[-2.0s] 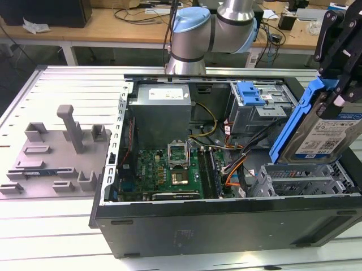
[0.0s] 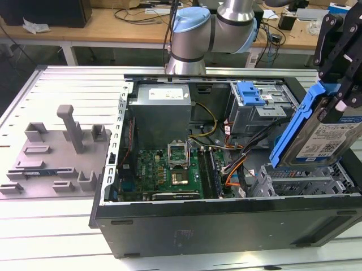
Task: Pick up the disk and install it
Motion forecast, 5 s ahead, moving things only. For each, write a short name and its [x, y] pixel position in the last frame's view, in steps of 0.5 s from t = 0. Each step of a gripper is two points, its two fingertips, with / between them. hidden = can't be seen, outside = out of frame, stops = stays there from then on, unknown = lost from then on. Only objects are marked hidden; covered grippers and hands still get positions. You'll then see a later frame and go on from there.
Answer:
hard drive in blue caddy: [326, 129] [326, 130] [326, 131] [325, 132] [324, 134] [323, 135] [322, 138] [320, 140] [319, 143] [316, 147] [315, 150]
gripper: [316, 104]/[326, 117] [315, 104]/[326, 118] [315, 106]/[325, 119] [314, 107]/[324, 121] [313, 108]/[323, 122] [313, 110]/[322, 123] [312, 112]/[321, 126] [310, 115]/[319, 129] [308, 119]/[317, 132] [306, 123]/[314, 136] [304, 126]/[312, 140]

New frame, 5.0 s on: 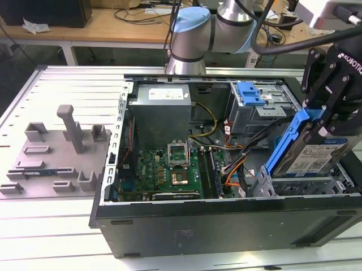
hard drive in blue caddy: [315, 150] [312, 152] [310, 156] [303, 167] [284, 190] stops
gripper: [304, 126]/[312, 140] [302, 129]/[310, 143] [300, 132]/[308, 146] [297, 139]/[305, 153] [295, 134]/[308, 157] [295, 134]/[308, 157] [295, 134]/[308, 158] [295, 134]/[308, 158] [292, 131]/[306, 153] [285, 119]/[298, 137] [279, 108]/[291, 124]

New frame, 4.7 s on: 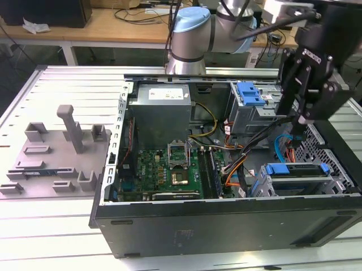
gripper: [283, 116]/[296, 133] [278, 107]/[290, 121] [283, 114]/[297, 127] [283, 114]/[297, 127] [284, 114]/[297, 127] [288, 115]/[302, 126] [291, 114]/[307, 122] [298, 114]/[314, 120] [307, 118]/[323, 125] [308, 124]/[318, 129] [307, 126]/[316, 131]

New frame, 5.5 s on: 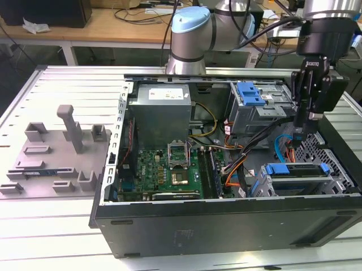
gripper: [301, 127]/[310, 132] [298, 130]/[306, 135] [298, 130]/[306, 135] [298, 130]/[306, 136] [298, 132]/[306, 137] [298, 132]/[306, 137] [301, 134]/[305, 137] [301, 135]/[305, 137] [302, 136]/[304, 137] stops

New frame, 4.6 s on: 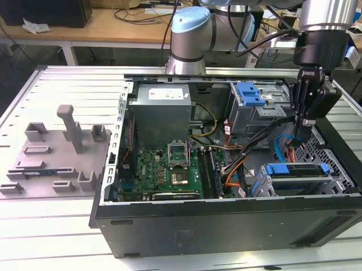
gripper: [302, 137]/[304, 138] [304, 137]/[305, 139] [304, 138]/[305, 140] [306, 142]/[308, 144] [308, 145]/[310, 147] [309, 144]/[311, 146] [309, 144]/[311, 146] [310, 144]/[312, 146] [309, 143]/[310, 145] [312, 149]/[314, 151] [315, 153]/[316, 155]

